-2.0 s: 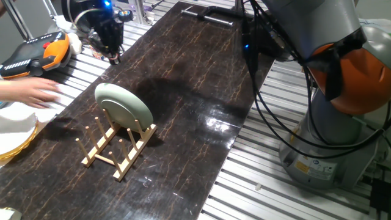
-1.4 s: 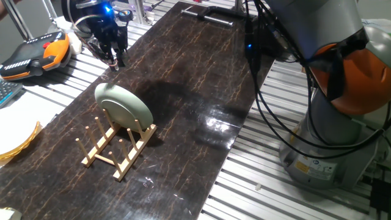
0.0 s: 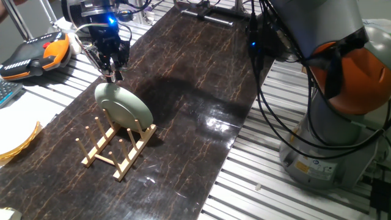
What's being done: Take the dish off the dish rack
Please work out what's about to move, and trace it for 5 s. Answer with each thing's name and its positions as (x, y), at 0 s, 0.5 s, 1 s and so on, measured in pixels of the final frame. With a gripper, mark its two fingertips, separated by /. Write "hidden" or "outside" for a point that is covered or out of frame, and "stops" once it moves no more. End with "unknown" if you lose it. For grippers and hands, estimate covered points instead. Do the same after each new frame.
pale green dish: (124, 107) (124, 107) (124, 107) (125, 106) (126, 106) (126, 106) (126, 106) (133, 100) stops
wooden dish rack: (118, 144) (118, 144) (118, 144) (118, 144) (118, 144) (118, 144) (118, 144) (125, 136) stops
gripper: (112, 81)/(119, 79) (110, 83)/(117, 82) (109, 88)/(116, 87) (113, 87)/(118, 87) (115, 87)/(118, 86) (115, 86)/(118, 86) (116, 85)/(118, 85) (117, 81)/(119, 81) stops

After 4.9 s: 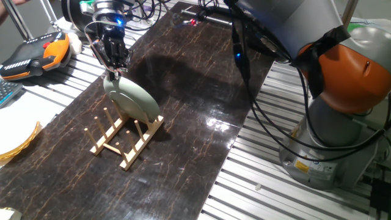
pale green dish: (132, 99) (132, 98) (130, 98) (126, 96) (124, 96) (122, 95) (122, 94) (122, 91) stops
gripper: (116, 80)/(117, 80) (115, 78)/(116, 79) (114, 79)/(115, 79) (107, 77)/(108, 78) (104, 79)/(105, 79) (103, 78)/(104, 78) (101, 76)/(102, 76) (100, 73)/(101, 73) stops

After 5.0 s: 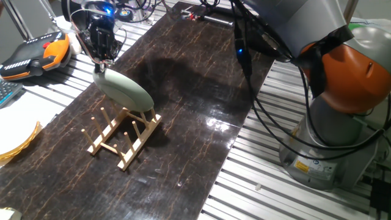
pale green dish: (123, 90) (123, 89) (122, 88) (122, 88) (122, 88) (122, 88) (123, 85) (125, 81) (127, 75) (134, 57) (137, 55)
gripper: (102, 72)/(102, 72) (102, 72)/(103, 72) (102, 72)/(103, 72) (101, 72)/(102, 72) (101, 72)/(102, 72) (101, 72)/(102, 72) (101, 72)/(102, 72) (101, 65)/(102, 65) (102, 60)/(103, 60) (111, 45)/(112, 45) (121, 41)/(122, 41)

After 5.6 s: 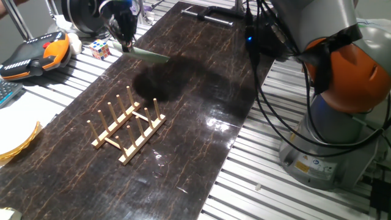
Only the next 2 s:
pale green dish: (141, 53) (142, 54) (142, 60) (141, 71) (145, 81)
gripper: (127, 50)/(128, 50) (127, 57)/(128, 56) (127, 62)/(128, 62) (129, 67)/(130, 66) (127, 65)/(128, 64)

